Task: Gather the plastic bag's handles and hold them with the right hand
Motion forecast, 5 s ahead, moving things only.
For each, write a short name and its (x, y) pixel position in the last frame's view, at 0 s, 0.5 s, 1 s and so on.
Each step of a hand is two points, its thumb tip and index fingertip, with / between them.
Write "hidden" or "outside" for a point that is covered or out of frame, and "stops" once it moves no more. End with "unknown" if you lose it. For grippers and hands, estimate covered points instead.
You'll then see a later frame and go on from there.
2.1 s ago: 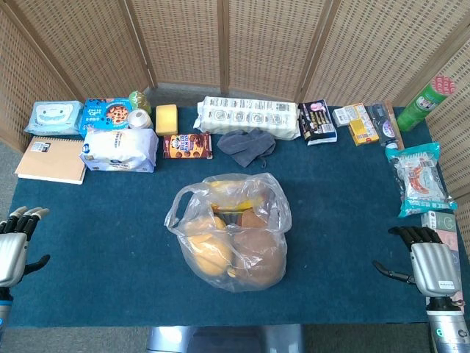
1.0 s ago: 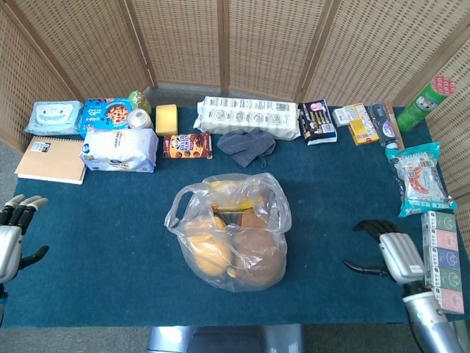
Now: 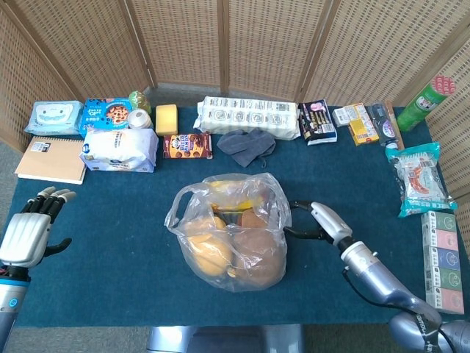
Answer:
clear plastic bag of groceries: (232, 232) (230, 232) (228, 232) (231, 230) (233, 228) (235, 227) (235, 226) (241, 223) (242, 227) stops
left robot hand: (70, 239)/(76, 193) (76, 242)/(82, 197) (76, 245)/(81, 200) (77, 248)/(84, 204) (77, 249)/(84, 205) (77, 250)/(84, 205) (78, 247)/(84, 202) (79, 240)/(84, 196) (84, 228)/(93, 185) (129, 209)/(145, 169) (162, 201)/(182, 164)
right robot hand: (283, 228)/(283, 207) (270, 217)/(263, 210) (261, 201)/(247, 213) (279, 178)/(250, 191) (299, 160)/(258, 179) (306, 158)/(276, 175) (315, 162)/(280, 176) (332, 160)/(291, 171) (311, 185)/(264, 201) (307, 191)/(260, 203) (298, 187)/(250, 202)

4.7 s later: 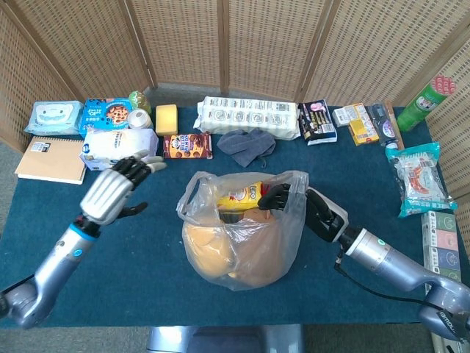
left robot hand: (147, 204)/(166, 165) (169, 200)/(190, 163) (187, 200)/(211, 164) (203, 200)/(223, 171) (222, 187)/(226, 171) (226, 176)/(235, 158) (237, 171)/(256, 132) (246, 171)/(269, 124) (253, 172)/(278, 127) (255, 171)/(281, 126) (262, 172)/(288, 127)
right robot hand: (307, 191)/(259, 203) (294, 185)/(246, 202) (287, 181)/(239, 201) (294, 181)/(243, 201) (297, 181)/(247, 200) (294, 182)/(245, 200) (290, 184)/(241, 200) (286, 182)/(237, 196) (282, 181)/(232, 190) (280, 180)/(226, 190) (275, 179)/(219, 190)

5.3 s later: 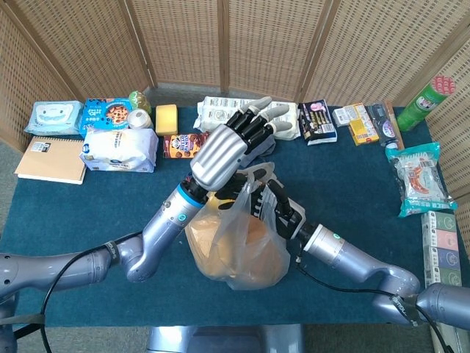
clear plastic bag of groceries: (237, 229) (237, 229) (238, 229) (238, 229) (238, 229) (239, 229) (241, 229) (241, 229) (239, 228) (243, 221) (251, 218)
left robot hand: (265, 171)/(292, 126) (270, 172)/(298, 127) (270, 170)/(297, 124) (267, 168)/(293, 121) (262, 170)/(290, 121) (250, 176)/(283, 118) (237, 181)/(264, 124) (205, 186)/(224, 126) (154, 190)/(158, 128) (99, 213)/(90, 155) (73, 228)/(56, 172)
right robot hand: (270, 182)/(216, 193) (265, 184)/(212, 198) (267, 186)/(219, 202) (268, 186)/(226, 199) (271, 184)/(231, 199) (279, 179)/(240, 194) (288, 173)/(249, 189) (289, 170)/(249, 187) (289, 164)/(246, 182) (296, 153)/(251, 163) (283, 161)/(267, 151)

